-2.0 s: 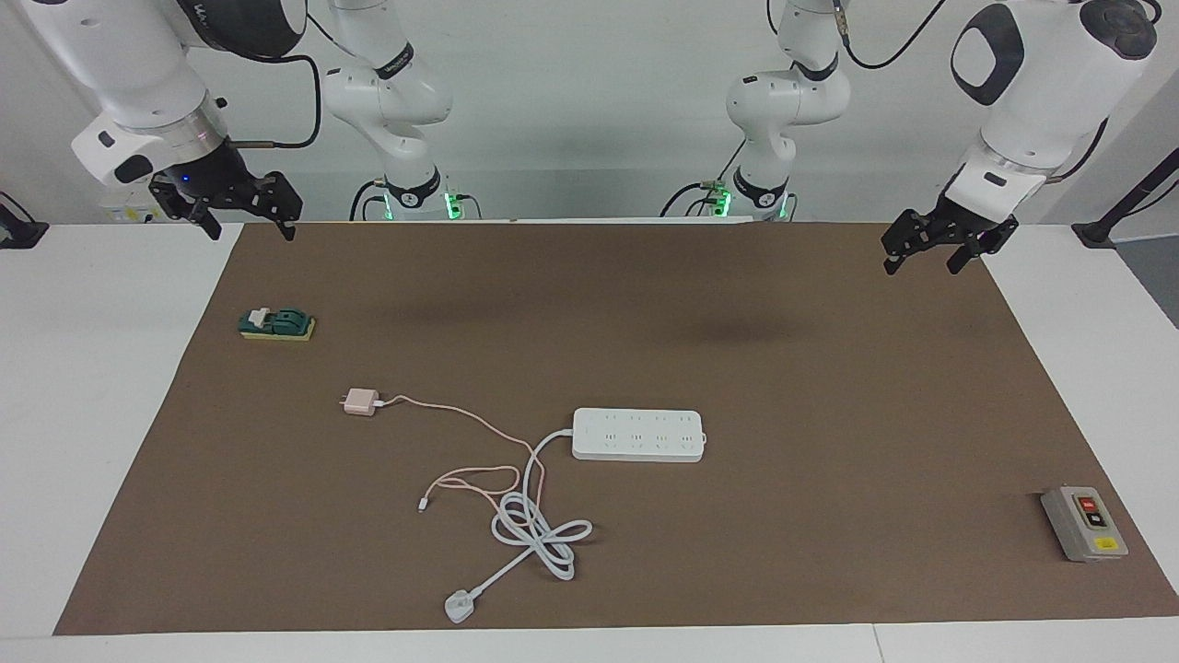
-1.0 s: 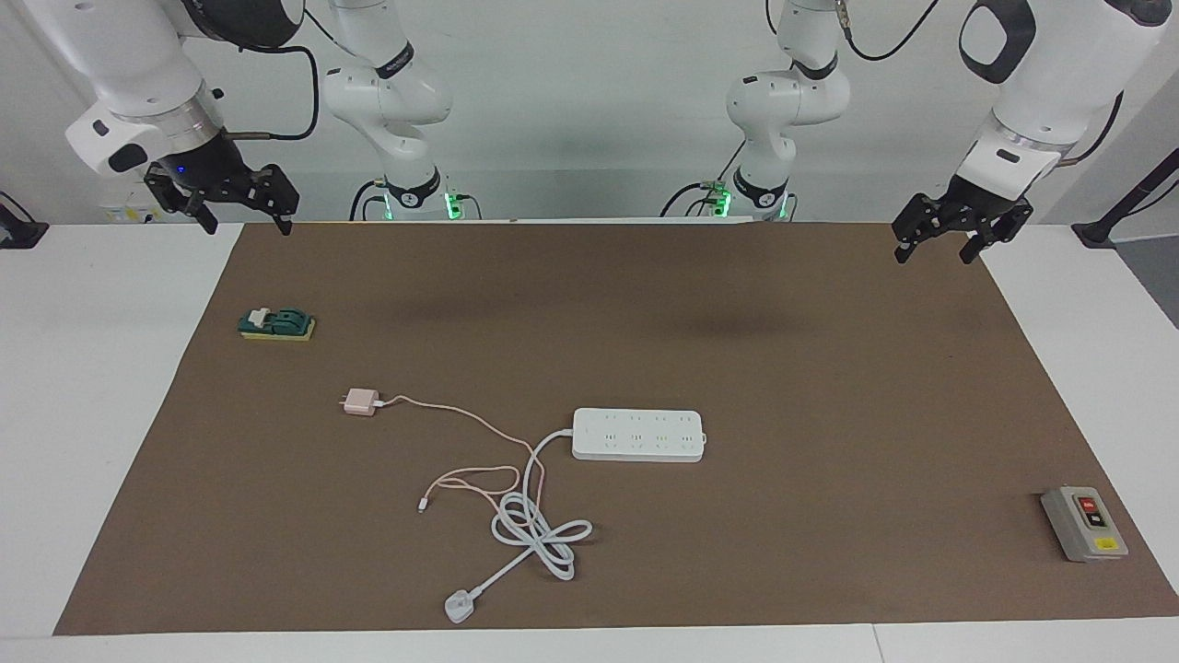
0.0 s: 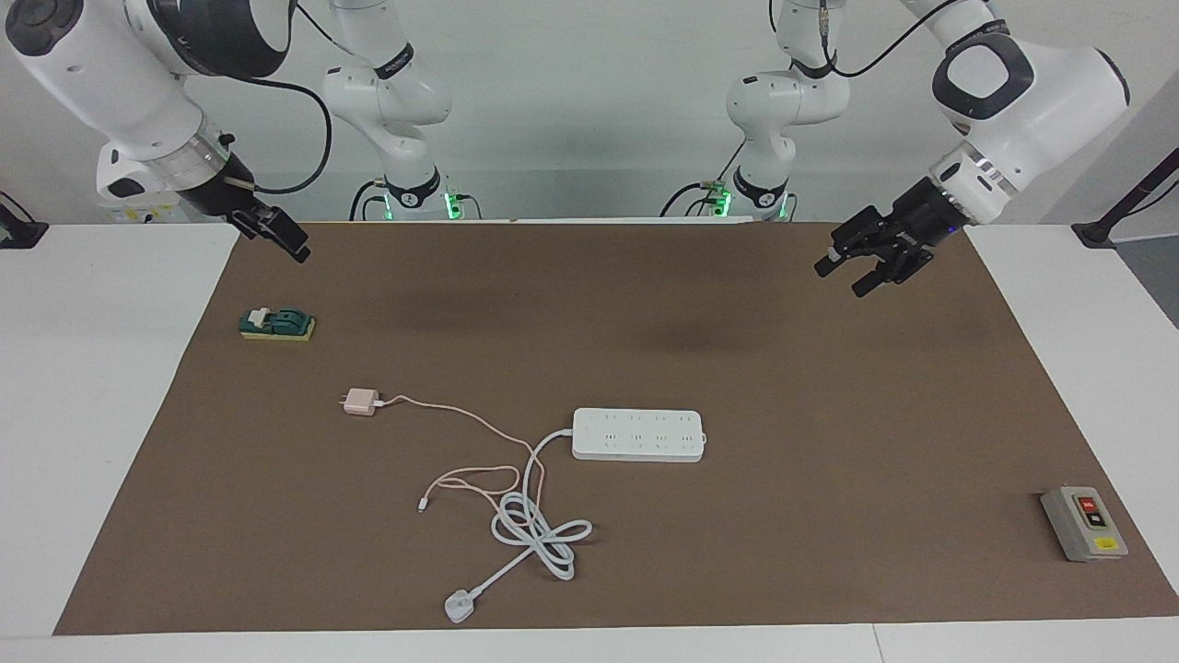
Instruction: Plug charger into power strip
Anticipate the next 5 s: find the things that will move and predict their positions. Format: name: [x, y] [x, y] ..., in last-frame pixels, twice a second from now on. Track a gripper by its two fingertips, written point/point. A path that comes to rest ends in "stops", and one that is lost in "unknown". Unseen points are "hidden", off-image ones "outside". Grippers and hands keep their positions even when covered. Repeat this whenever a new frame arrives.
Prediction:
pink charger with cable: [361, 402] [361, 402] [361, 402] [361, 402] [361, 402] [361, 402] [361, 402] [361, 401] [361, 400] [369, 400] [410, 392]
robot's left gripper: [822, 272]/[855, 291] [783, 288]/[794, 317] [739, 300]/[739, 332] [695, 318]/[695, 357] [663, 317]/[662, 360] [660, 321]/[651, 358] [643, 321]/[637, 356] [633, 322]/[628, 357] [633, 323]/[629, 357] [635, 324]/[631, 358] [645, 327]/[640, 361]
robot's right gripper: [257, 235]/[303, 257] [290, 274]/[305, 311] [325, 313]/[323, 358] [353, 340]/[350, 386] [352, 365]/[347, 409] [358, 372]/[350, 417] [362, 375]/[355, 417] [370, 380]/[363, 418] [371, 388]/[365, 416] [376, 393]/[372, 415] [416, 388]/[413, 412]

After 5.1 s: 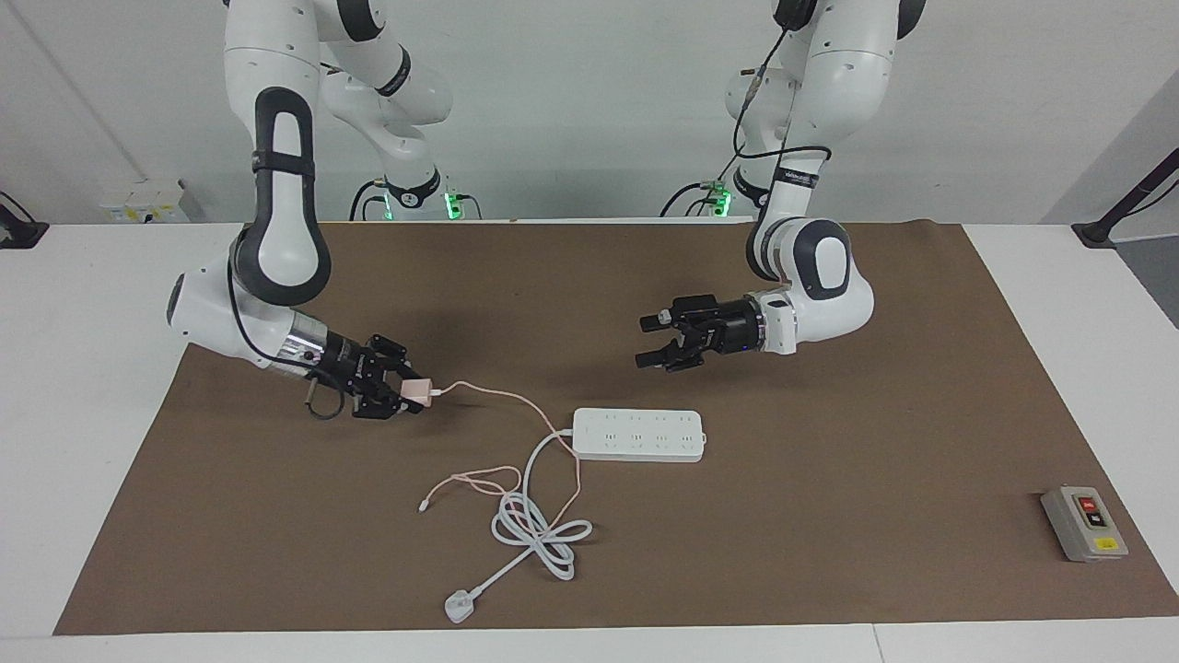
pink charger with cable: [416, 390] [484, 363] [544, 350] [590, 347] [607, 343] [610, 343] [610, 343] [610, 343] [610, 343] [608, 343] [623, 352]
robot's left gripper: [646, 327]/[640, 361] [641, 326]/[636, 360] [641, 326]/[635, 360] [635, 324]/[630, 358] [626, 320]/[622, 354] [616, 317]/[611, 351] [622, 325]/[618, 356] [627, 332]/[624, 358] [622, 342]/[621, 354] [618, 340]/[618, 352] [627, 346]/[627, 358]
robot's right gripper: [423, 384]/[421, 408] [490, 353]/[490, 379] [557, 342]/[558, 368] [596, 340]/[598, 366] [610, 336]/[613, 361] [610, 336]/[614, 361] [611, 336]/[614, 362] [611, 336]/[614, 362] [611, 336]/[615, 361] [604, 327]/[608, 374] [568, 339]/[566, 388]

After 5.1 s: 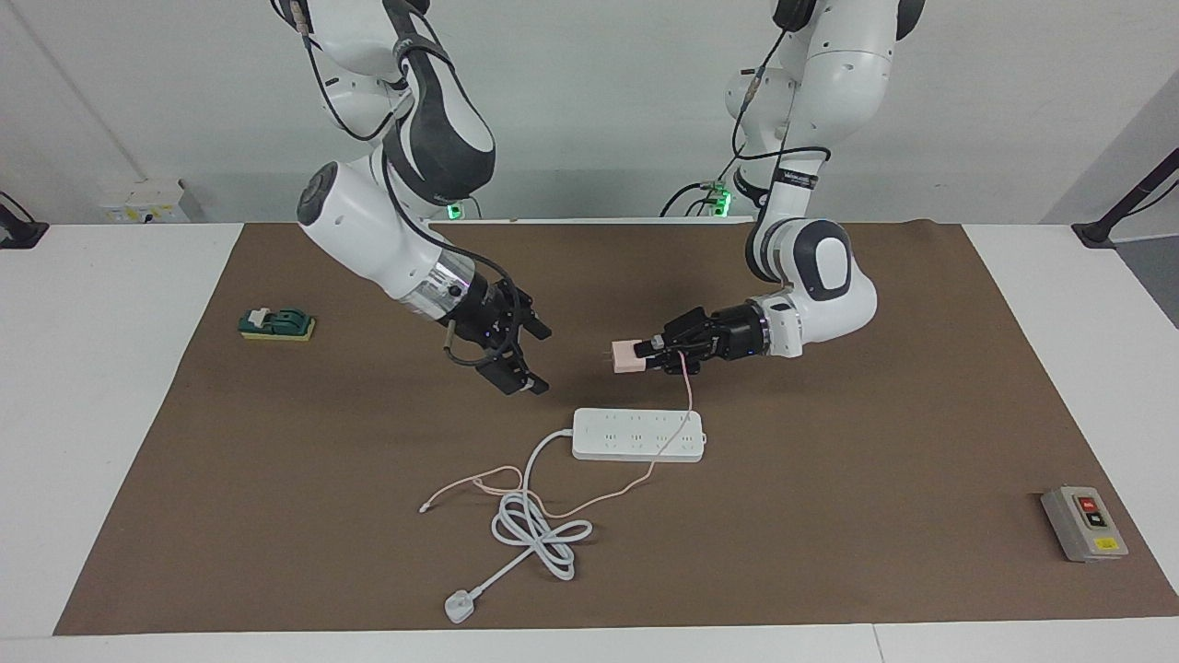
pink charger with cable: [628, 355] [674, 345] [753, 278] [834, 254] [888, 250] [942, 246] [927, 267] [822, 331] [752, 366] [711, 378] [705, 383]
robot's left gripper: [640, 353]/[639, 364] [684, 345]/[685, 353] [756, 278]/[763, 281] [841, 253]/[852, 253] [927, 244]/[939, 245] [960, 244]/[971, 240] [936, 266]/[943, 255] [835, 335]/[836, 319] [762, 370]/[760, 354] [716, 385]/[715, 369] [712, 389]/[711, 373]
robot's right gripper: [545, 338]/[543, 387] [476, 326]/[487, 366] [381, 308]/[428, 322] [296, 257]/[361, 251] [264, 230]/[332, 225] [260, 229]/[328, 225] stops

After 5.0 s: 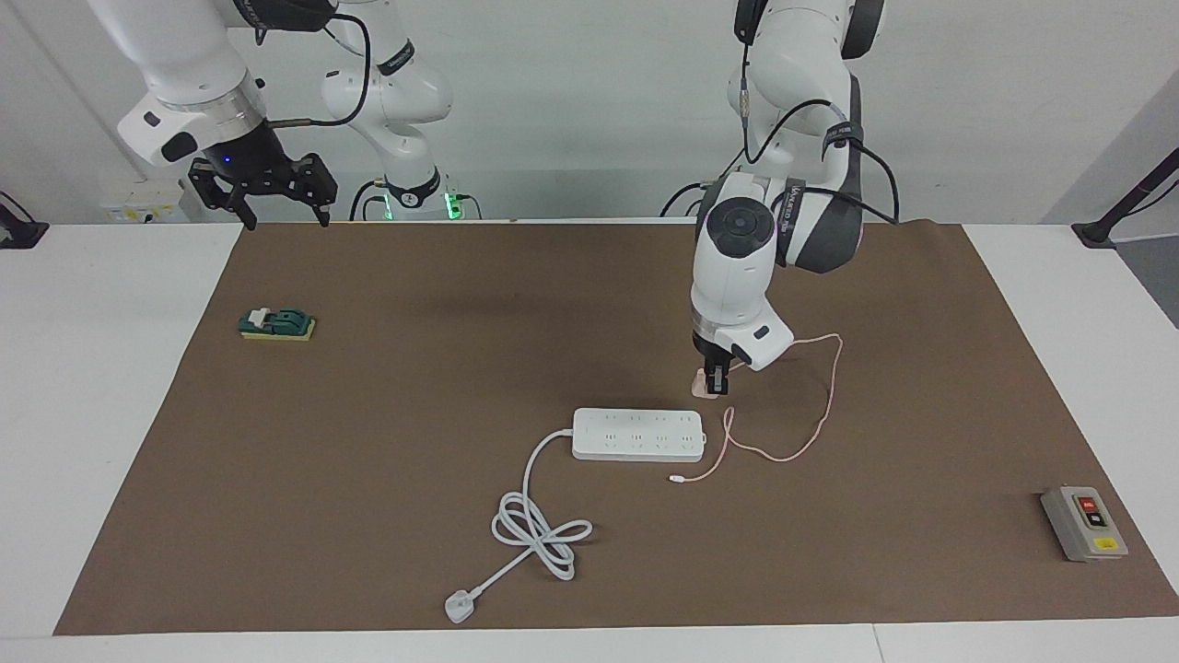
pink charger with cable: [706, 383] [698, 387] [696, 394] [696, 399] [701, 403] [693, 408] stops
robot's left gripper: [712, 389]/[712, 373] [703, 394]/[703, 377] [702, 401]/[702, 384] [703, 405]/[702, 388] [709, 410]/[708, 393] [700, 415]/[699, 398] [692, 418]/[692, 401] stops

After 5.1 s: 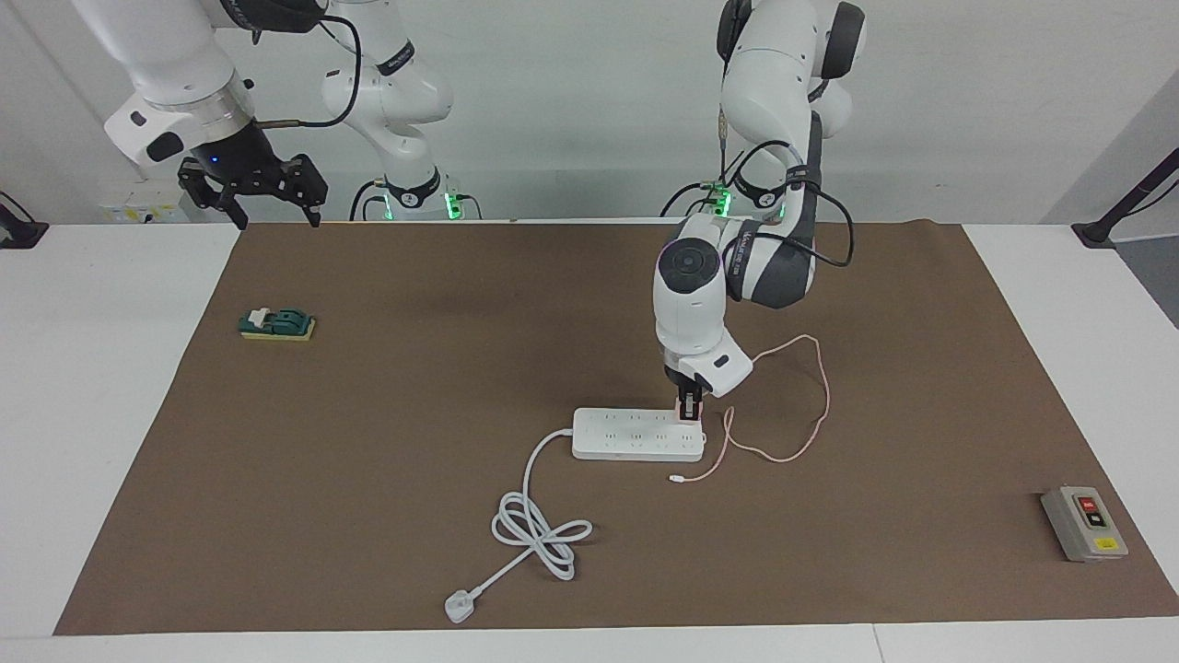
robot's left gripper: [690, 416]/[690, 400] [690, 416]/[690, 400] [690, 416]/[690, 400] [690, 418]/[690, 402] [690, 418]/[690, 402] [690, 430]/[690, 387] [692, 426]/[696, 381] [761, 355]/[774, 313] [866, 325]/[900, 294] [946, 308]/[992, 286] [936, 295]/[983, 275]

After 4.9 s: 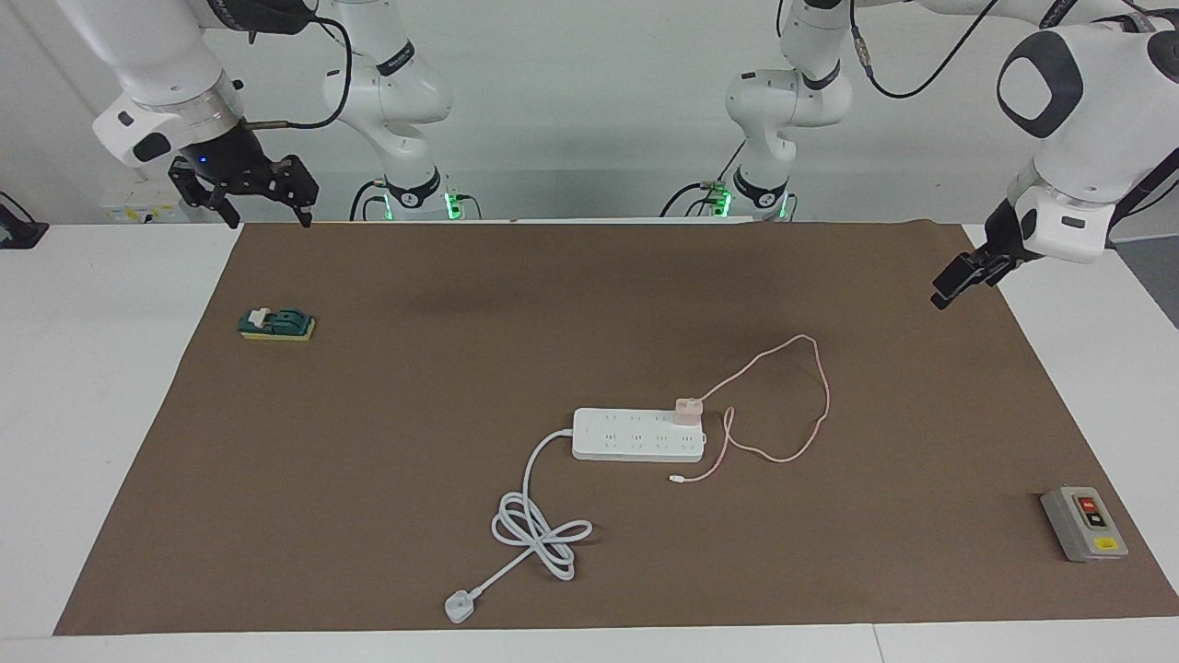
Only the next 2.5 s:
robot's left gripper: [940, 301]/[986, 279] [939, 259]/[988, 242] [922, 253]/[973, 239] [918, 266]/[973, 257] [885, 268]/[943, 263] [869, 267]/[928, 264]

